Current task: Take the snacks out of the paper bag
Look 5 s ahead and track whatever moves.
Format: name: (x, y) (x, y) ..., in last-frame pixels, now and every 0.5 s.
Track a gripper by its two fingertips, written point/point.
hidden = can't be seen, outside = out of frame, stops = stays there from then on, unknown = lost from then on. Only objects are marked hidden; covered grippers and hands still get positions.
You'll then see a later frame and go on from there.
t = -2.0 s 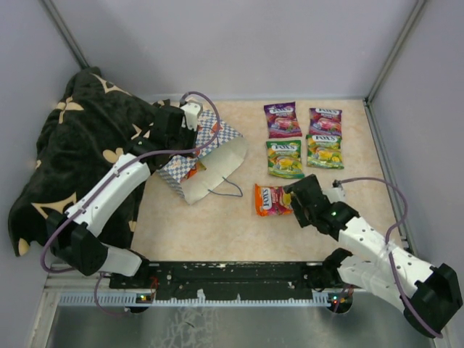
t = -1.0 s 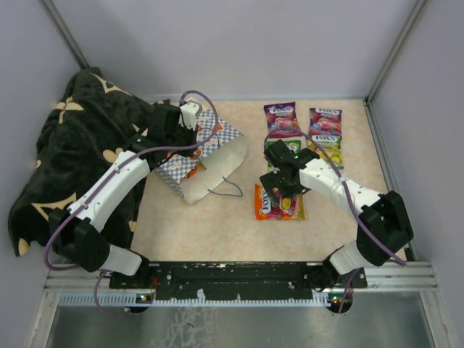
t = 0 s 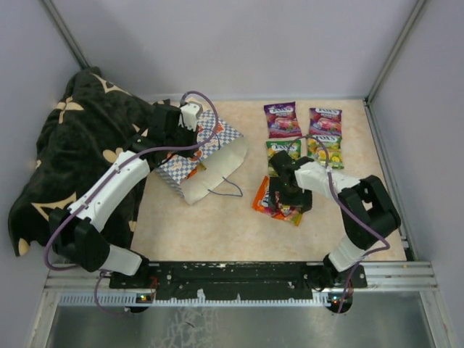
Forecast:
orange Fox's candy packet: (279, 201) (283, 206) (283, 206) (292, 205) (315, 205) (318, 203) (323, 201) (326, 197) (328, 193) stops
robot's right gripper: (276, 210)/(301, 212) (272, 189)/(297, 199) (272, 203)/(295, 195) (284, 207)/(309, 207) (316, 197)/(341, 206) (301, 194)/(325, 201) (311, 201)/(331, 208) (317, 192)/(337, 200) (320, 187)/(343, 197) (261, 172)/(283, 178) (219, 166)/(232, 174)

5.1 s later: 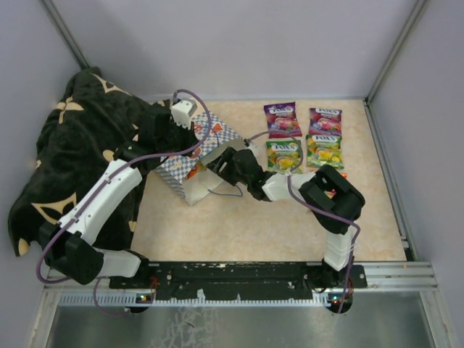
orange Fox's candy packet: (187, 165) (187, 165) (190, 173) (215, 193) (246, 206) (253, 202) (251, 202) (251, 204) (256, 205) (265, 208) (274, 211)
robot's right gripper: (207, 165)/(218, 173) (193, 170)/(201, 177) (187, 170)/(187, 170) (218, 193)/(218, 193) (271, 198)/(272, 198) (260, 191)/(278, 207) (249, 194)/(273, 183) (246, 210)/(259, 193) (252, 212)/(272, 200) (264, 204)/(289, 208) (266, 200)/(285, 192)

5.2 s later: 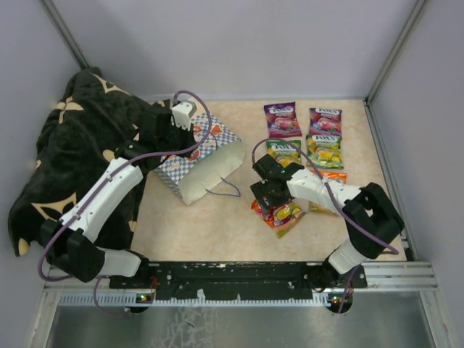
orange Fox's candy packet: (328, 192) (328, 192) (328, 192) (328, 192) (328, 192) (328, 192) (328, 194) (328, 197) (327, 199) stops
orange Fox's candy packet: (278, 212) (284, 206) (291, 199) stops
robot's right gripper: (268, 209)/(286, 200) (280, 198)/(301, 198) (283, 195)/(304, 201) (285, 194)/(306, 200) (280, 195)/(302, 198) (302, 178)/(324, 187) (312, 186)/(332, 196) (311, 193)/(331, 205) (256, 168)/(271, 175) (204, 154)/(212, 166) (193, 156)/(199, 169)

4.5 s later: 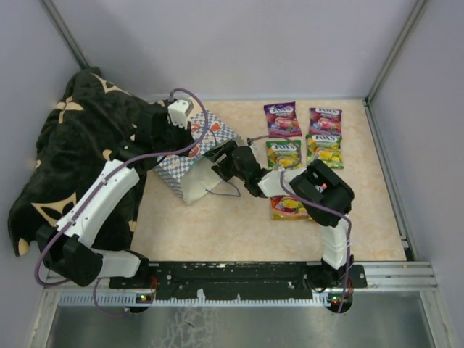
teal snack packet: (196, 152) hidden hidden hidden (217, 203) (246, 220) (245, 215) (245, 210) stops
robot's right gripper: (204, 154)/(212, 166) (193, 156)/(198, 169) (189, 158)/(190, 161) (198, 177)/(198, 177) (219, 208)/(219, 208) (259, 222)/(259, 222) (270, 216)/(270, 216) (246, 206)/(260, 207) (238, 173)/(257, 177) (205, 167)/(212, 175) (190, 154)/(196, 165)

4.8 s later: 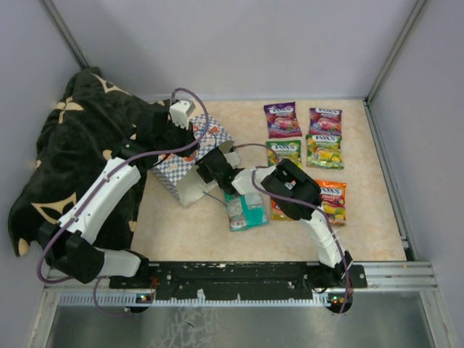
blue checkered paper bag: (192, 157) (193, 156) (194, 154) (194, 153) (194, 151) (194, 148) (188, 131) (186, 123) (184, 122) (183, 121) (187, 122)
teal snack packet: hidden hidden hidden (210, 174) (227, 191) (241, 205) stops
robot's left gripper: (198, 145)/(199, 146) (202, 146)/(203, 146) (202, 146)/(203, 146) (197, 144)/(198, 144) (193, 142)/(194, 143) (188, 135)/(190, 135) (163, 92)/(166, 92) (148, 79)/(151, 79) (154, 86)/(155, 85) (167, 103)/(168, 103) (161, 73)/(162, 72)
robot's right gripper: (191, 158)/(197, 169) (186, 149)/(190, 157) (189, 157)/(189, 157) (216, 182)/(216, 182) (227, 188)/(227, 188) (251, 209)/(256, 209) (246, 179)/(268, 178) (222, 152)/(243, 151) (208, 115)/(225, 116) (196, 85)/(212, 87) (199, 83)/(214, 85)

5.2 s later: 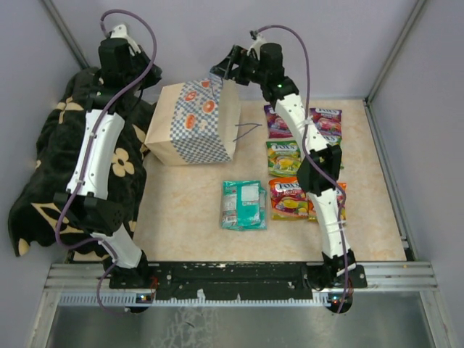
blue checkered paper bag: (194, 124) (200, 127) (200, 127) (200, 127) (200, 127) (212, 126) (219, 123) (210, 115) (198, 114) (183, 114) (175, 116)
robot's left gripper: (158, 70)/(159, 70) (180, 104)/(204, 104) (224, 102)/(248, 115) (246, 94)/(266, 110) (255, 106)/(255, 106) (252, 89)/(252, 89) (239, 67)/(239, 67) (202, 60)/(202, 60) (185, 70)/(185, 70) (160, 92)/(160, 92) (148, 100)/(148, 100)
robot's right gripper: (210, 72)/(223, 76) (214, 73)/(229, 76) (312, 53)/(326, 66) (324, 70)/(335, 83) (321, 80)/(331, 93) (322, 80)/(332, 92) (318, 81)/(328, 93) (303, 85)/(314, 96) (293, 85)/(308, 95) (279, 92)/(296, 101) (266, 94)/(284, 102)

